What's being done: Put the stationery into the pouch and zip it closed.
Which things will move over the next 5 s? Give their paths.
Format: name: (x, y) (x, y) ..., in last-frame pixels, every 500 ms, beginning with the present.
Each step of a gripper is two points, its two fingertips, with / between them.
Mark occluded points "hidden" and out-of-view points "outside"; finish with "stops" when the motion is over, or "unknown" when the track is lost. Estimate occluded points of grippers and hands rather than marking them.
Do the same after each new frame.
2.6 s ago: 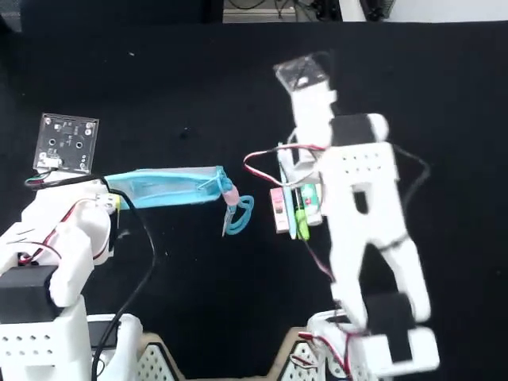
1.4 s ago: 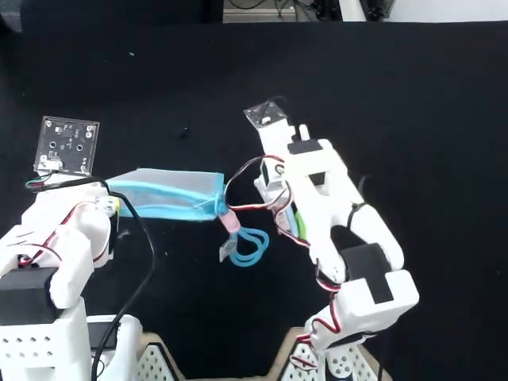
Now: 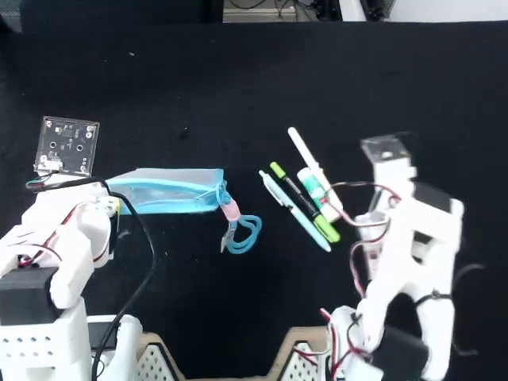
blue mesh zipper pouch: (165, 191) (165, 191) (165, 191) (165, 191) (165, 192) (165, 193) (165, 190) (164, 186) (162, 178) (169, 175) (183, 180)
pink eraser: (373, 256) hidden hidden hidden hidden hidden hidden (296, 198) (233, 193) (184, 189) (171, 196)
left gripper: (108, 209)/(114, 207) (108, 209)/(114, 207) (108, 209)/(114, 207) (108, 209)/(114, 207) (109, 210)/(115, 208) (109, 210)/(115, 209) (108, 209)/(115, 207) (108, 207)/(114, 205) (108, 204)/(114, 202) (116, 205)/(122, 202) (129, 209)/(136, 206)
right gripper: (366, 246)/(384, 243) (374, 244)/(396, 243) (383, 243)/(407, 244) (379, 244)/(406, 244) (383, 247)/(401, 241) (384, 244)/(402, 239) (341, 225)/(362, 215) (288, 202)/(312, 185) (216, 194)/(238, 173) (167, 195)/(186, 172) (156, 200)/(172, 180)

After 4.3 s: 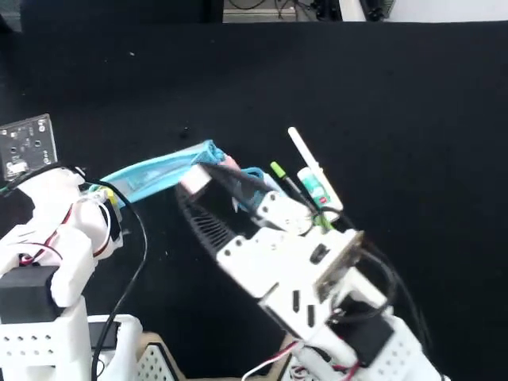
blue mesh zipper pouch: (160, 171) (183, 179) (184, 181) (182, 176) (178, 177) (176, 178) (176, 175) (167, 156) (169, 160) (176, 170) (183, 180)
pink eraser: (195, 182) (167, 200) (177, 190) (187, 182) (222, 176) (245, 172) (247, 168) (248, 169) (248, 170) (231, 174) (208, 180)
left gripper: (107, 202)/(113, 199) (129, 209)/(135, 206) (130, 209)/(136, 206) (132, 211)/(139, 209) (131, 206)/(138, 205) (126, 193)/(132, 192) (119, 178)/(125, 176) (107, 151)/(114, 148) (109, 149)/(116, 147) (118, 165)/(124, 164) (127, 184)/(134, 183)
right gripper: (178, 187)/(198, 164) (152, 206)/(168, 184) (164, 193)/(179, 174) (174, 187)/(190, 168) (208, 175)/(226, 160) (230, 166)/(249, 153) (232, 161)/(252, 149) (233, 163)/(252, 150) (233, 164)/(252, 151) (216, 171)/(234, 156) (194, 180)/(212, 164)

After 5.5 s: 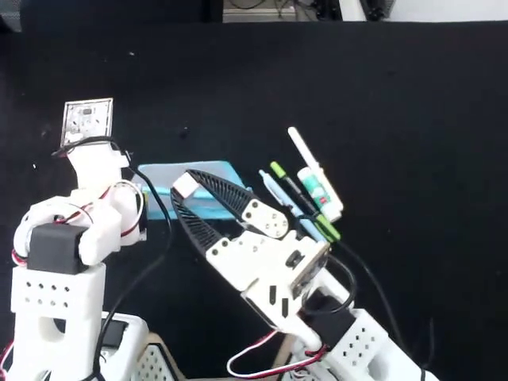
blue mesh zipper pouch: (190, 190) (191, 186) (191, 186) (191, 184) (190, 181) (190, 179) (193, 187) (194, 184) (178, 175) stops
pink eraser: (186, 186) (188, 201) (194, 197) (196, 188) (186, 181) (179, 175) hidden hidden hidden hidden hidden
right gripper: (172, 190)/(189, 171) (174, 206)/(190, 186) (180, 201)/(196, 183) (182, 191)/(198, 174) (172, 182)/(187, 165) (172, 176)/(188, 157) (210, 179)/(235, 152) (298, 156)/(330, 148) (299, 171)/(326, 163) (299, 181)/(322, 170) (304, 183)/(321, 173)

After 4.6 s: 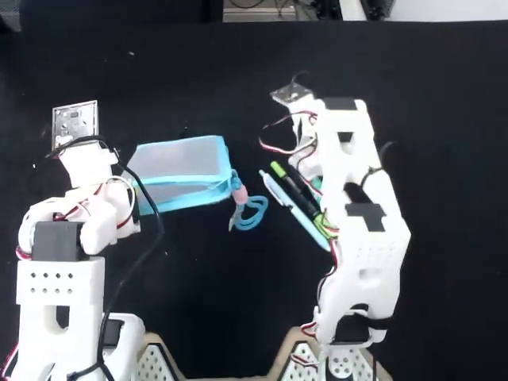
green and white glue stick: (319, 194) (321, 193) (317, 198) (251, 213) (203, 206) (176, 208) (174, 205) (190, 191) (193, 190) (181, 192) (176, 196)
right gripper: (299, 183)/(321, 171) (305, 183)/(321, 174) (302, 181)/(320, 171) (229, 205)/(250, 185) (183, 210)/(203, 183) (159, 217)/(177, 190) (158, 211)/(175, 189) (174, 195)/(192, 175) (176, 193)/(194, 173) (165, 201)/(181, 176) (163, 207)/(178, 180)

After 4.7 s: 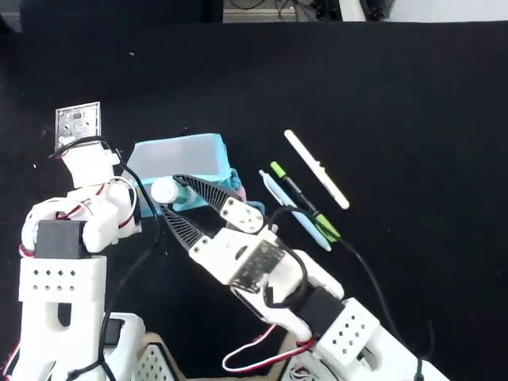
green and white glue stick: (174, 191) (178, 199) (182, 200) (183, 197) (175, 189) (158, 173) hidden hidden hidden hidden hidden
right gripper: (160, 204)/(175, 177) (164, 210)/(180, 182) (169, 210)/(185, 182) (171, 208)/(186, 180) (164, 200)/(180, 173) (147, 186)/(162, 158) (160, 179)/(178, 155) (205, 169)/(225, 149) (250, 159)/(271, 144) (294, 148)/(318, 138) (291, 147)/(313, 137)

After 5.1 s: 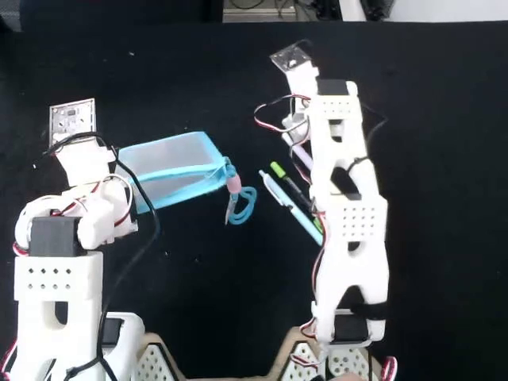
white pen: (315, 171) (314, 171) (319, 171) (329, 171) (336, 171) (339, 169) (346, 166) (344, 174) (310, 172) (268, 193) (223, 198)
right gripper: (290, 147)/(311, 137) (286, 141)/(306, 130) (288, 154)/(309, 143) (306, 152)/(321, 144) (317, 152)/(328, 145) (321, 150)/(331, 144) (331, 144)/(341, 138) (330, 151)/(341, 144) (295, 161)/(311, 151) (253, 197)/(274, 181) (212, 200)/(229, 184)

